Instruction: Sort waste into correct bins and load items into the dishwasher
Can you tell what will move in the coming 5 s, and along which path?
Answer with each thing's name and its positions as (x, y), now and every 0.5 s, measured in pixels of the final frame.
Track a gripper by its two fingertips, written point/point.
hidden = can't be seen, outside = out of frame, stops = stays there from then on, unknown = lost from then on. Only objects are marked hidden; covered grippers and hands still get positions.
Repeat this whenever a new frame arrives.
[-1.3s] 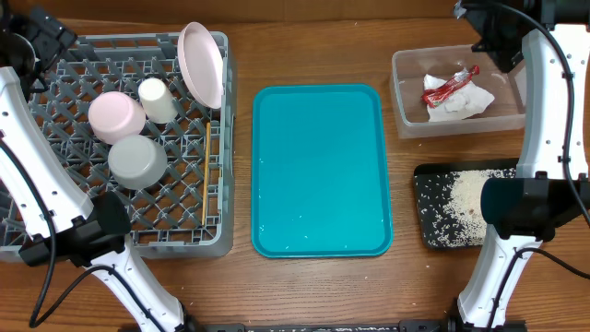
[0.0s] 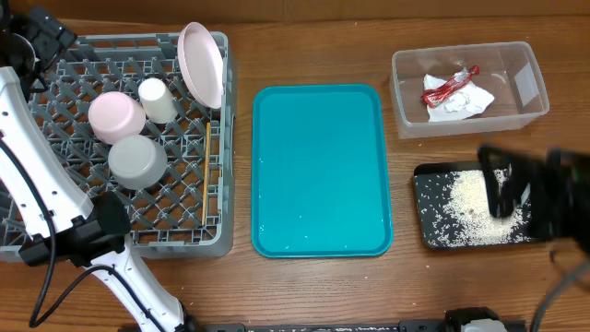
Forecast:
robot's left gripper: (30, 87)/(64, 41) (30, 87)/(64, 41) (30, 87)/(64, 41) (30, 87)/(64, 41) (30, 87)/(64, 41) (30, 87)/(64, 41) (30, 87)/(64, 41) (30, 87)/(64, 41) (30, 87)/(64, 41) (83, 101)/(125, 67) (138, 120)/(187, 109)
robot's right gripper: (491, 161)/(558, 160) (462, 199)/(523, 199) (452, 174)/(513, 161) (428, 183)/(483, 169) (416, 186)/(467, 172) (431, 187)/(481, 184) stops

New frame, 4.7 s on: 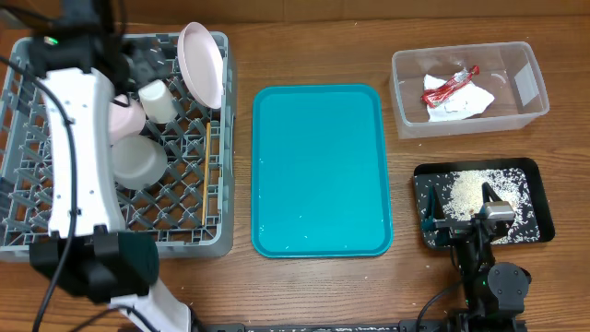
robot's left gripper: (112, 95)/(159, 71) (145, 155)/(193, 146) (151, 206)/(198, 196) (150, 204)/(197, 193) (151, 199)/(201, 193) (154, 197)/(204, 194) stops

